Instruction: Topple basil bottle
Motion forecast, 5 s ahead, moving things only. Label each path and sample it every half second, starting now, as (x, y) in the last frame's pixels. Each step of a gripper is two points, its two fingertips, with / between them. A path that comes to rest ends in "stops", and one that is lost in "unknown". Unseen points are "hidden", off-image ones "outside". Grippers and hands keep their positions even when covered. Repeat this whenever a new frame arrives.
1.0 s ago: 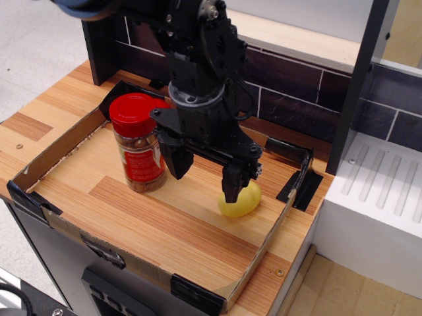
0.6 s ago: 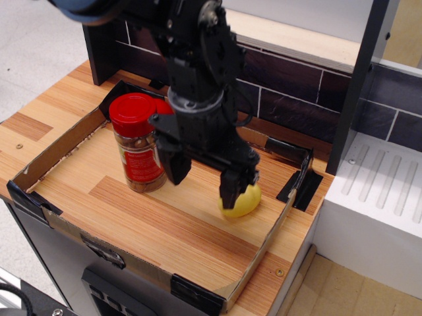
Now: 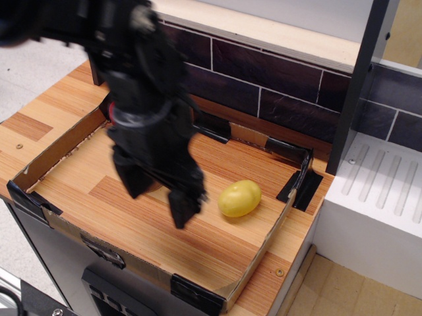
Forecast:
basil bottle with red cap: (138, 143) (138, 143) (138, 143) (138, 143) (138, 143) (138, 143) (142, 142) (120, 152) (111, 161) (107, 172) (109, 178)
black robot gripper: (134, 197)/(180, 228) (107, 172)/(154, 200) (92, 149)/(142, 172) (87, 135)/(139, 153) (92, 130)/(144, 147) (100, 125)/(153, 140) (109, 124)/(158, 140) (91, 124)/(133, 147) (96, 124)/(131, 161) (112, 134)/(144, 173) (123, 144)/(150, 180)

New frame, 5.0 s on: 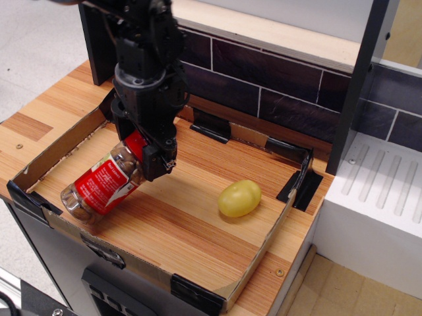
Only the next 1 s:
basil bottle with red cap: (109, 178) (115, 179) (121, 191)

